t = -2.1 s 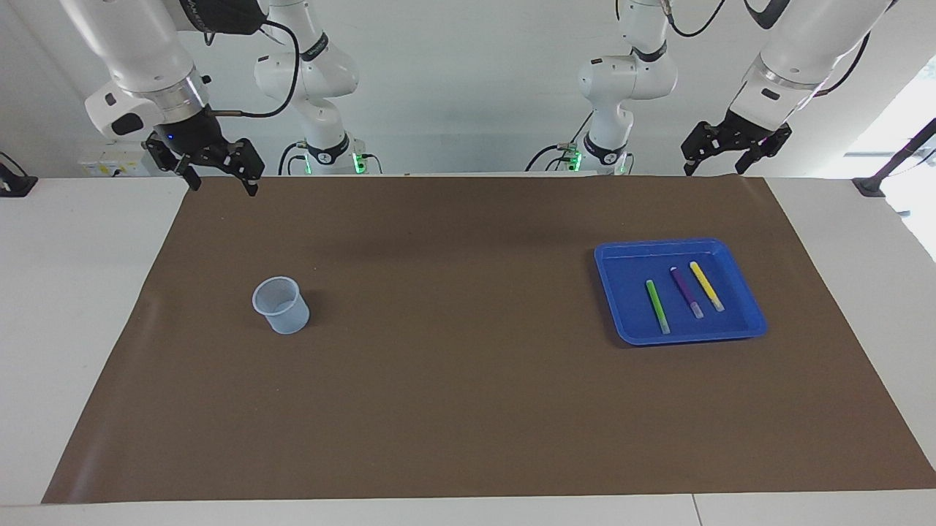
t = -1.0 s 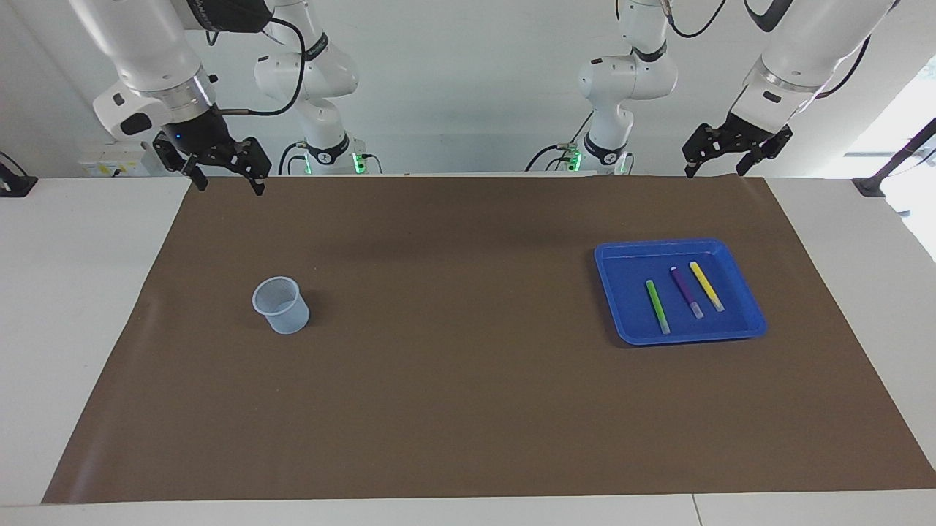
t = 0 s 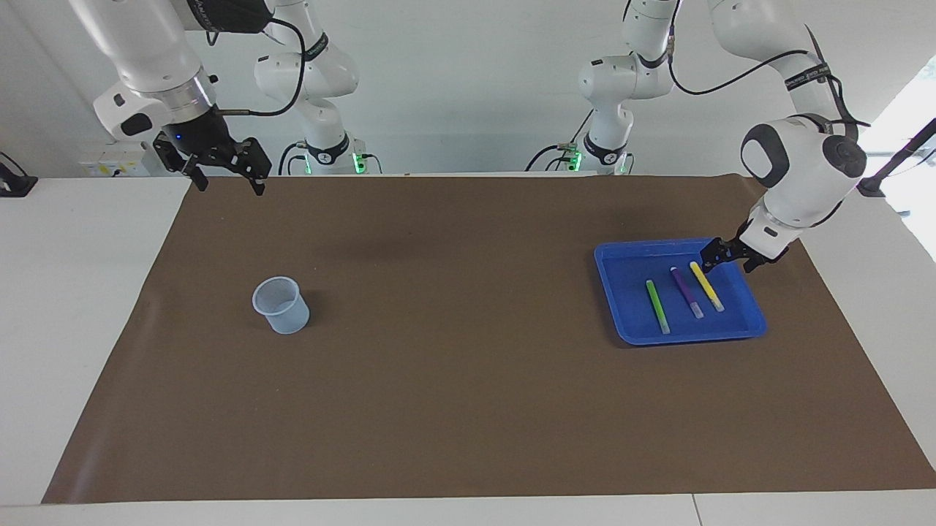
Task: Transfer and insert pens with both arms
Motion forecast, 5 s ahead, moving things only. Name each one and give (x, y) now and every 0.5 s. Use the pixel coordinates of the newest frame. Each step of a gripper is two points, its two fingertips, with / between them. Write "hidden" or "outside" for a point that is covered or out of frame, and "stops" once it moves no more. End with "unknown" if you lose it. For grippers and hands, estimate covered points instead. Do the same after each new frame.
yellow pen: (706, 286) (706, 286) (706, 286) (706, 286) (706, 286) (708, 286) (713, 280) (721, 262) (686, 223) (620, 202) (571, 197)
robot's left gripper: (708, 271)/(747, 270) (706, 283)/(736, 282) (703, 288)/(730, 287) (705, 289)/(728, 288) (705, 291)/(723, 290) (709, 294)/(716, 293) (711, 293)/(717, 293) (723, 272)/(730, 271) (690, 232)/(695, 229) (627, 210)/(628, 204) (575, 206)/(572, 199)
robot's right gripper: (206, 186)/(259, 191) (206, 186)/(259, 191) (206, 186)/(259, 191) (206, 186)/(259, 191) (206, 186)/(259, 191) (207, 186)/(260, 191) (207, 186)/(260, 191) (207, 186)/(260, 191) (233, 190)/(286, 189) (326, 190)/(372, 180) (435, 177)/(478, 160)

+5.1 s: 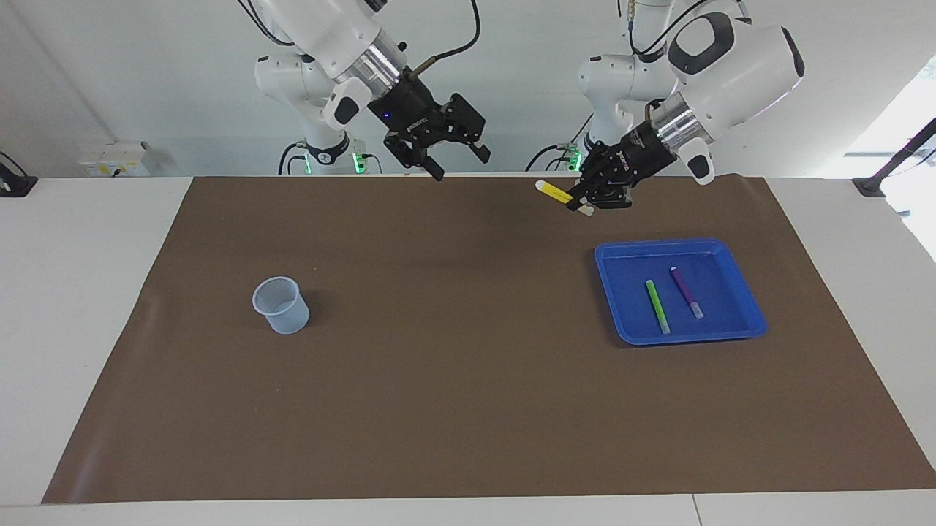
yellow pen: (565, 197) (547, 194) (544, 188) (546, 187) (545, 187) (542, 189) (538, 194) (488, 222) (399, 249) (319, 267) (265, 284)
robot's left gripper: (570, 207)/(568, 200) (551, 203)/(548, 196) (549, 196)/(545, 189) (550, 196)/(547, 189) (550, 197)/(547, 190) (550, 197)/(546, 190) (556, 204)/(545, 181) (580, 212)/(559, 176) (609, 217)/(595, 186) (638, 222)/(638, 198) (666, 236)/(684, 220)
robot's right gripper: (444, 176)/(487, 159) (493, 169)/(537, 149) (498, 194)/(543, 174) (506, 188)/(551, 167) (515, 187)/(549, 172) (531, 184)/(540, 180) (527, 190)/(536, 186) (482, 219)/(491, 216) (379, 249)/(389, 247) (291, 261)/(301, 259) (254, 279)/(264, 277)

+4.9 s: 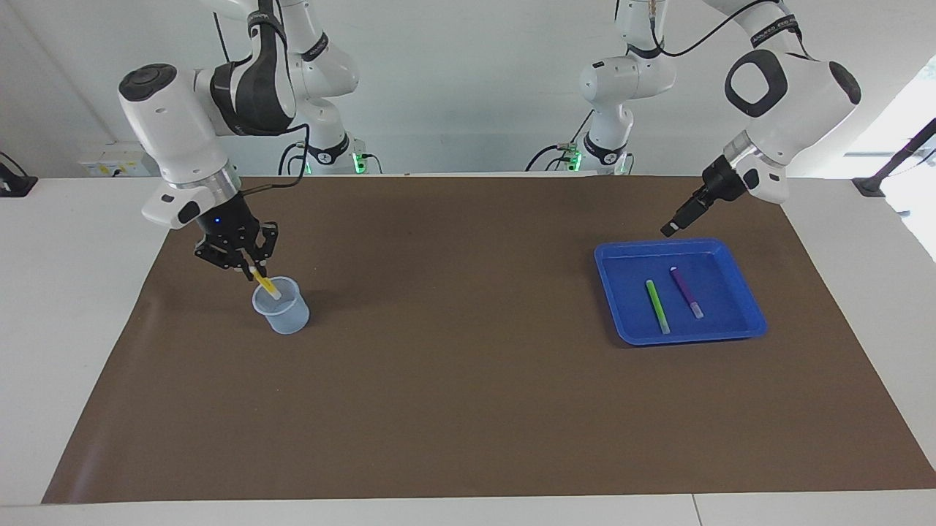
yellow pen: (265, 282) (267, 295) stops
purple pen: (686, 292) (686, 292) (686, 292) (686, 292) (686, 292) (685, 292) (685, 291) (692, 286) (696, 273) (662, 249) (610, 215)
robot's left gripper: (666, 233)/(681, 216) (666, 263)/(696, 254) (674, 286)/(709, 282) (673, 299)/(704, 295) (674, 302)/(699, 299) (681, 303)/(693, 302) (684, 303)/(691, 302) (694, 297)/(700, 296) (701, 285)/(707, 283) (668, 265)/(670, 261) (618, 228)/(617, 222)
robot's right gripper: (254, 278)/(263, 275) (261, 290)/(270, 288) (252, 294)/(260, 292) (252, 295)/(264, 292) (225, 295)/(268, 287) (197, 266)/(250, 261) (196, 236)/(250, 235) (211, 220)/(265, 220) (219, 210)/(272, 212) (226, 209)/(279, 210) (248, 207)/(299, 204)

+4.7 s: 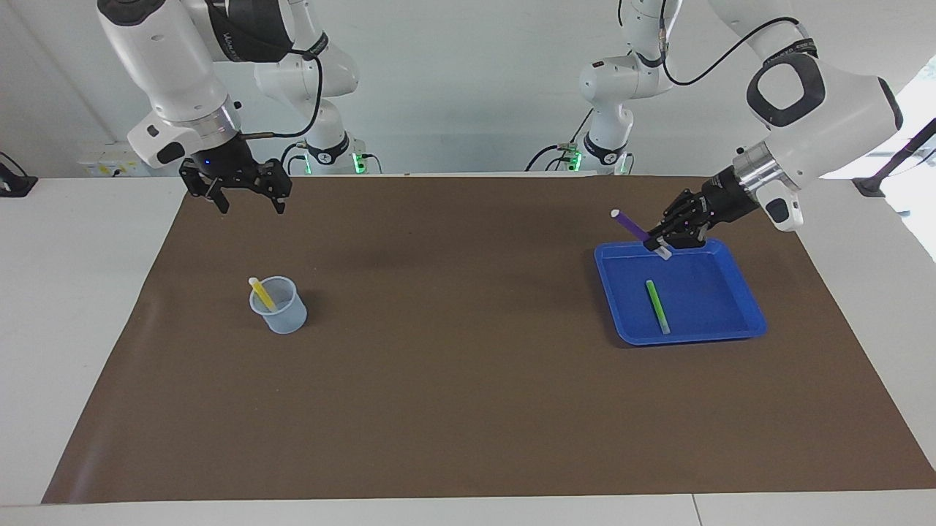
purple pen: (641, 234) (583, 198) (518, 193) (493, 193) (491, 192) (491, 191) (491, 191) (491, 190) (490, 190) (474, 200) (391, 229)
robot's left gripper: (649, 247)/(649, 242) (590, 212)/(589, 205) (520, 204)/(519, 197) (497, 205)/(495, 198) (499, 204)/(496, 197) (498, 202)/(496, 196) (498, 202)/(496, 196) (498, 202)/(496, 195) (497, 201)/(494, 194) (508, 209)/(496, 180) (557, 230)/(537, 194)
robot's right gripper: (228, 209)/(280, 209) (294, 200)/(342, 191) (389, 187)/(434, 170) (444, 177)/(489, 157) (457, 184)/(502, 164) (455, 194)/(499, 176) (459, 193)/(500, 176) (466, 193)/(493, 182) (479, 187)/(488, 183) (467, 196)/(476, 192) (381, 239)/(391, 236)

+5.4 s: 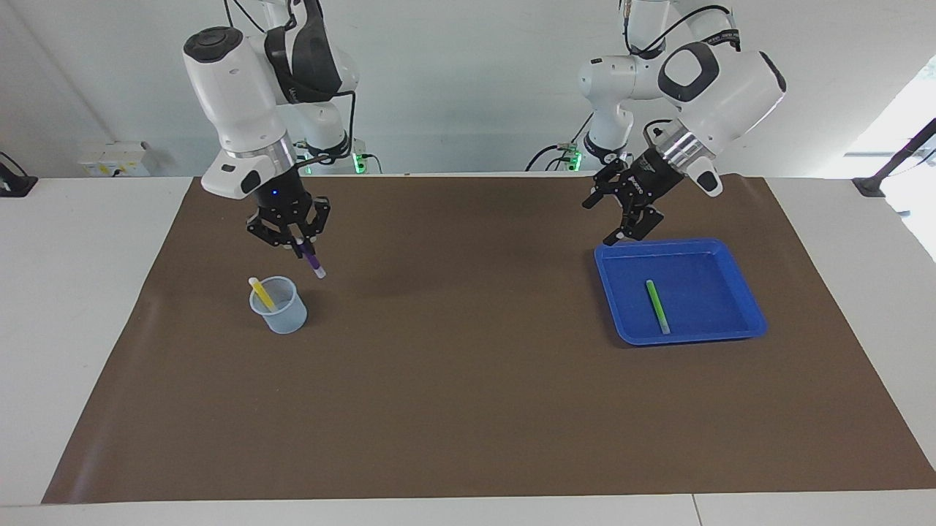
purple pen: (309, 256) (266, 267) (271, 284) (277, 299) stops
green pen: (658, 307) (658, 307) (658, 307) (658, 307) (658, 307) (658, 307) (658, 307) (659, 307) (661, 307) (668, 303) (682, 294)
robot's left gripper: (607, 243)/(587, 209) (644, 249)/(624, 218) (667, 249)/(663, 225) (664, 261)/(685, 246) (659, 282)/(693, 276) (641, 297)/(676, 294) (644, 299)/(673, 297) (647, 301)/(668, 300) (654, 302)/(661, 301) (660, 303)/(666, 302) (675, 288)/(682, 287)
robot's right gripper: (300, 255)/(310, 252) (256, 268)/(266, 265) (264, 286)/(274, 283) (273, 297)/(282, 295) (256, 300)/(292, 290) (230, 284)/(280, 273) (213, 244)/(267, 240) (216, 224)/(269, 223) (227, 218)/(280, 218) stops

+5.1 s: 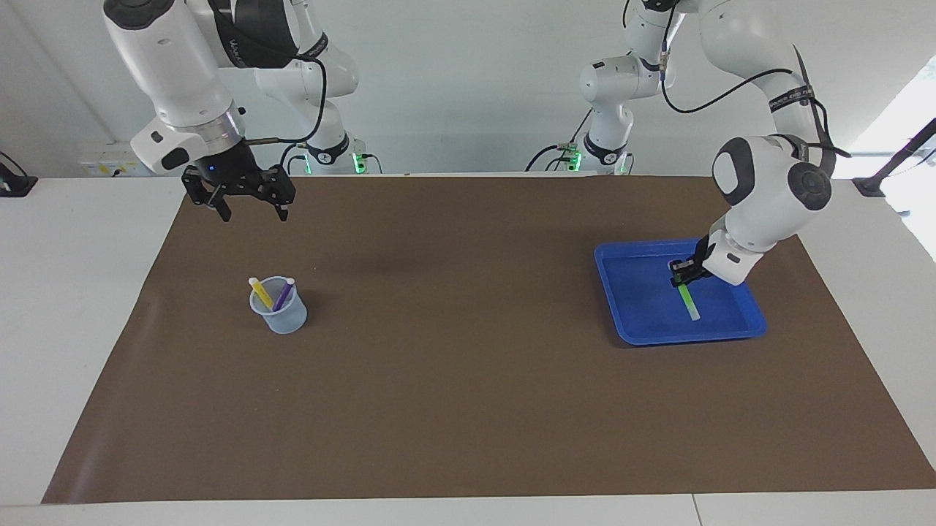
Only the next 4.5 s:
green pen: (684, 292) (666, 254) (631, 222) (569, 209) (517, 198) (519, 196) (521, 196) (518, 196) (505, 206) (441, 240)
robot's left gripper: (676, 284)/(683, 283) (657, 249)/(660, 245) (625, 222)/(624, 216) (560, 207)/(558, 200) (510, 198)/(508, 191) (515, 197)/(512, 190) (516, 198)/(513, 191) (514, 197)/(512, 191) (520, 203)/(513, 186) (540, 212)/(522, 176)
robot's right gripper: (230, 217)/(283, 217) (270, 216)/(320, 211) (357, 208)/(401, 197) (450, 191)/(494, 175) (495, 190)/(541, 174) (483, 195)/(531, 181) (488, 194)/(525, 184) (506, 189)/(516, 186) (500, 195)/(510, 191) (437, 238)/(447, 235)

